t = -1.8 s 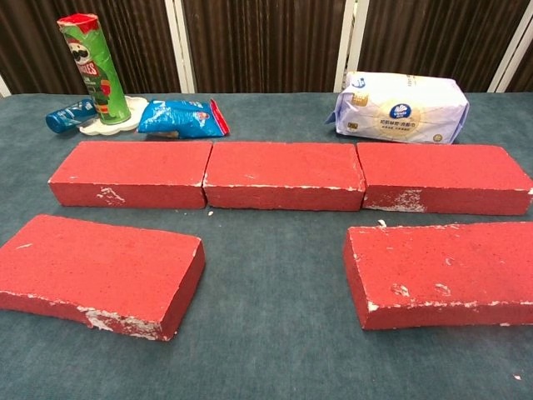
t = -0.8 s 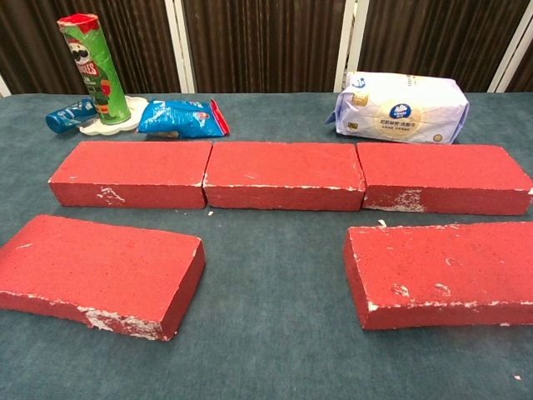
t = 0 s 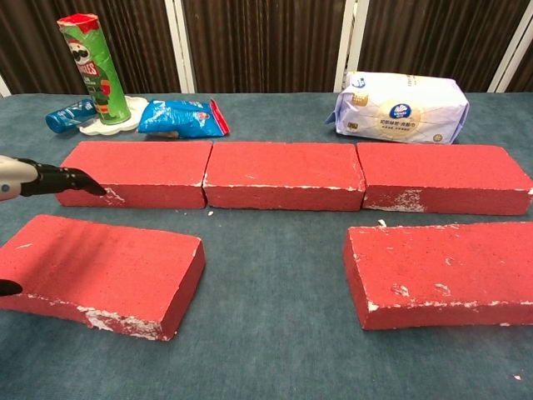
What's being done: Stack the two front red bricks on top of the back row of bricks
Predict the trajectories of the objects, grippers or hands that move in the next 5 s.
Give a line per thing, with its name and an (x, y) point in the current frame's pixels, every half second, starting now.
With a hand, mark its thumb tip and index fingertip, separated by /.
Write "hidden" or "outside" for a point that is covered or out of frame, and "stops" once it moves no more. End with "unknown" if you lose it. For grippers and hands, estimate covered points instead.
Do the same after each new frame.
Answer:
red brick: (93, 275) (93, 275) (93, 275) (93, 275) (93, 275) (93, 275) (93, 272) (92, 268) (93, 268) (91, 265) (79, 260)
left robot hand: (20, 289)/(105, 193) (42, 298)/(118, 208) (62, 301)/(133, 214) (68, 298)/(137, 216) (52, 301)/(127, 216) (45, 311)/(123, 221) (52, 306)/(125, 222) (54, 299)/(123, 219) (54, 301)/(126, 221) (51, 294)/(123, 217) (36, 287)/(110, 211)

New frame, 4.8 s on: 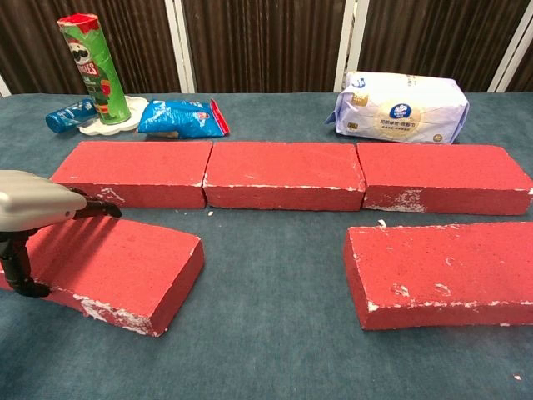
red brick: (89, 264) (65, 253) (51, 172) (85, 136) (157, 123) (201, 114) (204, 118) (198, 129) (190, 139) (182, 143) (177, 144)
left robot hand: (47, 292)/(120, 216) (19, 280)/(94, 203) (5, 199)/(76, 123) (46, 155)/(107, 85) (131, 135)/(173, 78) (179, 126)/(205, 75) (185, 131)/(207, 83) (180, 141)/(203, 95) (174, 151)/(197, 106) (167, 153)/(190, 109) (160, 156)/(184, 112)

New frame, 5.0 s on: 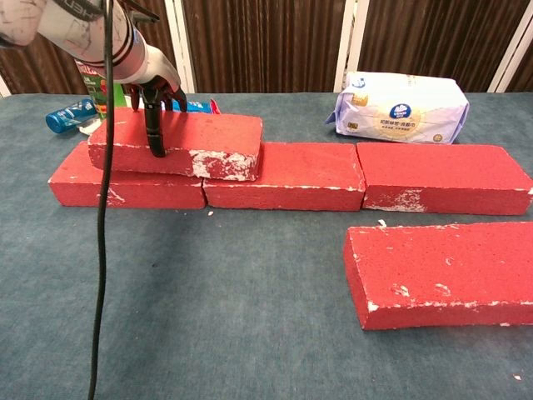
left robot hand: (160, 156)/(184, 112) (157, 157)/(182, 113) (156, 157)/(182, 114) (139, 108)/(177, 46) outside outside outside outside outside outside outside
right robot hand: outside outside outside outside outside (531, 204)/(452, 130) (513, 254)/(419, 174) (502, 298)/(398, 213) (502, 308)/(405, 222) (502, 317)/(406, 229) (494, 316)/(401, 227)

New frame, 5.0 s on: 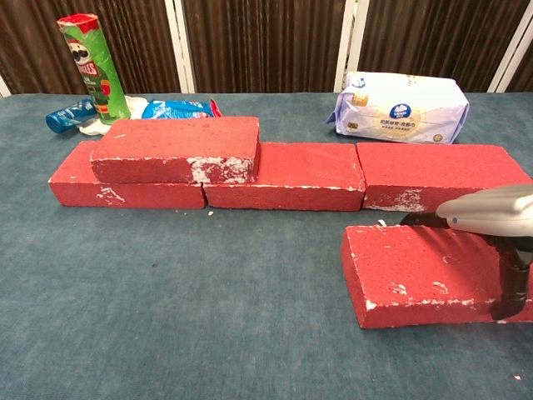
red brick: (459, 272) (444, 240) (429, 146) (387, 134) (368, 137) (359, 147) (361, 144) (351, 149) (344, 151) (340, 150) (337, 149)
right robot hand: (494, 316)/(401, 227) (477, 283)/(391, 188) (449, 178)/(382, 101) (405, 161)/(350, 93) (384, 160)/(333, 98) (373, 168)/(323, 111) (374, 166)/(326, 109) (365, 171)/(318, 114) (357, 173)/(313, 116) (353, 172)/(311, 115) (350, 171)/(309, 114)

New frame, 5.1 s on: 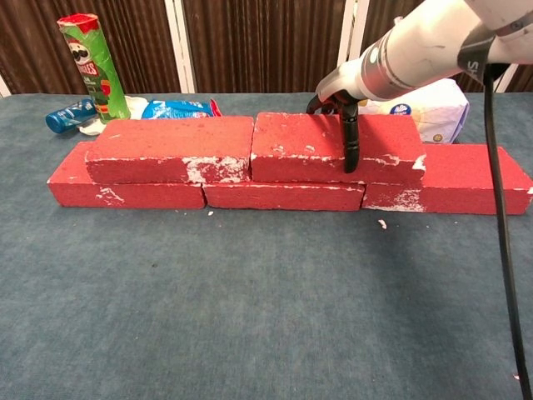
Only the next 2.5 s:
right robot hand: (349, 171)/(308, 113) (348, 169)/(306, 112) (345, 170)/(305, 115) (347, 157)/(307, 101) (406, 110)/(360, 41) (531, 96)/(502, 33)

